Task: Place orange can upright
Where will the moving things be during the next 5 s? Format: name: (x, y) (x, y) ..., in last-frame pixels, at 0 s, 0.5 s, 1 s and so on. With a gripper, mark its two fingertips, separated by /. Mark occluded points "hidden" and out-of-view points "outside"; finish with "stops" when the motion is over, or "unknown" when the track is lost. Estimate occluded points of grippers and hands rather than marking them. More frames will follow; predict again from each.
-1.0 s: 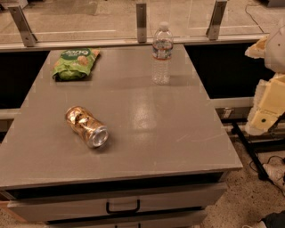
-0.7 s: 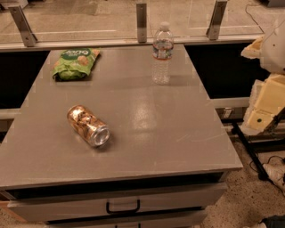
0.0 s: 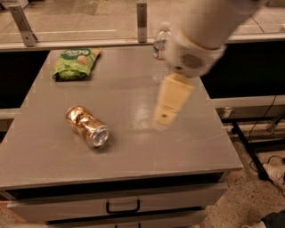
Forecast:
orange soda can: (87, 126) (88, 126) (90, 125) (90, 125) (90, 125) (89, 125) (89, 126) (92, 121) (97, 109) (111, 93) (120, 86)
robot gripper: (159, 127)/(167, 56) (128, 125)/(134, 56) (98, 123)/(101, 57) (77, 123)/(102, 68) (57, 122)/(103, 79) (46, 124)/(104, 92) (54, 130)/(104, 106) (68, 121)/(97, 106) (73, 105)/(99, 90) (86, 87)/(106, 71) (95, 77)/(111, 62)

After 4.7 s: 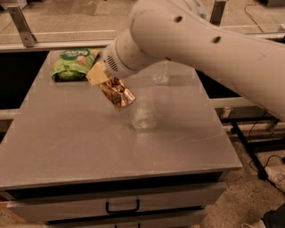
orange soda can: (115, 90) (122, 84) (130, 76) (137, 71) (142, 73) (140, 75) (139, 77) (140, 81) (141, 86) (143, 92) (144, 95)
robot gripper: (90, 82)/(109, 67) (97, 74)/(112, 59) (105, 65)/(118, 51) (114, 61)/(124, 47) (121, 66)/(127, 52) (120, 69)/(125, 54) (119, 71)/(125, 55) (123, 76)/(127, 60) (126, 81)/(129, 64) (130, 87)/(132, 69) (133, 94)/(135, 73)

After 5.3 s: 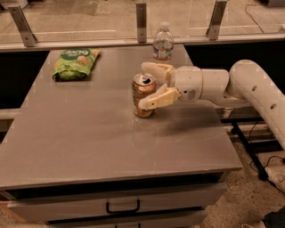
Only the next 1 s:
robot gripper: (140, 105)/(142, 66) (153, 102)/(156, 52) (166, 87)/(167, 36)

